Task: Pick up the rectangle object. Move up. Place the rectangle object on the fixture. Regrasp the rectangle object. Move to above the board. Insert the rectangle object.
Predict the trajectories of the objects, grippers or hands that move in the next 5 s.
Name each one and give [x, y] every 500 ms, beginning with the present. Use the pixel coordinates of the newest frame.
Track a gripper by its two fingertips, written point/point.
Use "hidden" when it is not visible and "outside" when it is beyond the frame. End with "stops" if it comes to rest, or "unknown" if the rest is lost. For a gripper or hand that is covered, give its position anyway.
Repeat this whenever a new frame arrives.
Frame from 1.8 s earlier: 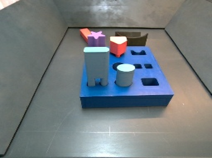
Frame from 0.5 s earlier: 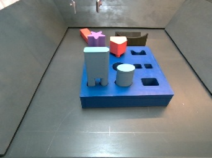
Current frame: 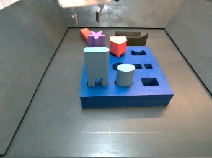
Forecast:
red rectangular block: [88, 37] [88, 37] [88, 37] [88, 37] [88, 37] [86, 38] [85, 38] [85, 36] [84, 28] [83, 17] [82, 5]
gripper: [97, 22]/[79, 25] [98, 30]/[81, 33] [98, 37]/[81, 41] [98, 45]/[81, 49] [98, 44]/[82, 49] [93, 45]/[86, 47] [93, 45]/[85, 47] [93, 44]/[86, 46] [93, 34]/[85, 36] [93, 24]/[84, 25] [92, 10]/[82, 12]

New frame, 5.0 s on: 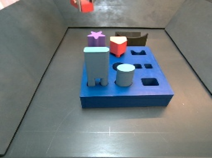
red rectangular block: [82, 5] [90, 2] [98, 1] [107, 1] [117, 2] [125, 3] [132, 6] [132, 9] [132, 15] [130, 25] [130, 29]
gripper: [92, 10]/[82, 12] [94, 2]/[84, 3] [104, 3]/[94, 3] [113, 3]/[104, 3] [123, 4]/[112, 5] [133, 7]/[122, 7] [141, 7]/[130, 7] [142, 6]/[131, 6] [142, 9]/[131, 9] [139, 27]/[129, 26] [138, 32]/[128, 31]

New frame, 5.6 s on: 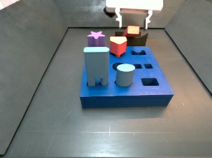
gripper: [145, 30]/[123, 29] [149, 13]/[125, 11] outside outside outside outside outside outside outside [150, 3]/[126, 2] [146, 22]/[124, 22]

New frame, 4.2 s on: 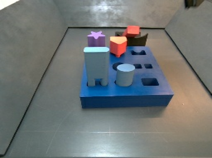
red rectangular block: [130, 34] [131, 33] [131, 33] [134, 27] [138, 13] hidden hidden hidden hidden hidden [98, 5]
gripper: outside [148, 11]/[125, 10] [145, 27]/[124, 27] [139, 30]/[130, 30] [144, 11]/[134, 12] outside outside outside outside outside outside

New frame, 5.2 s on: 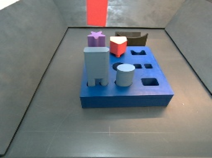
red rectangular block: [97, 6] [111, 8] [128, 15] [131, 30] [135, 45] [140, 50] [146, 48] [151, 47] [152, 46] [150, 48] [144, 51]
blue board with holes: [124, 76] [124, 76] [124, 76] [124, 78] [123, 80] [123, 81] stops
light blue cylinder: [125, 75] [125, 75] [125, 75] [124, 77] [123, 79] stops
light blue two-legged block: [97, 66] [97, 66] [97, 66] [95, 67] [94, 68] [93, 69] stops
gripper: outside outside outside [151, 12]/[134, 11] [148, 38]/[131, 37] [149, 42]/[129, 41] [159, 39]/[139, 38] [163, 38]/[143, 38] [163, 37]/[143, 38] [160, 38]/[141, 39] [152, 42]/[134, 45]

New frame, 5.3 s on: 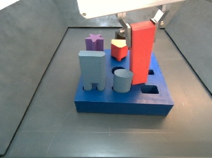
red rectangular block: [141, 52] [144, 50] [147, 48] [148, 46] [148, 46] [147, 46] [148, 48] [152, 51] [161, 53] [162, 58] [162, 61]
gripper: [149, 42]/[132, 45] [154, 41]/[137, 44] [158, 38]/[142, 40] [157, 38]/[141, 40] [157, 38]/[142, 38] [157, 36]/[143, 36] [158, 39]/[142, 39] [163, 41]/[147, 40] [172, 43]/[156, 42] [174, 48]/[156, 48] [174, 51]/[156, 51]

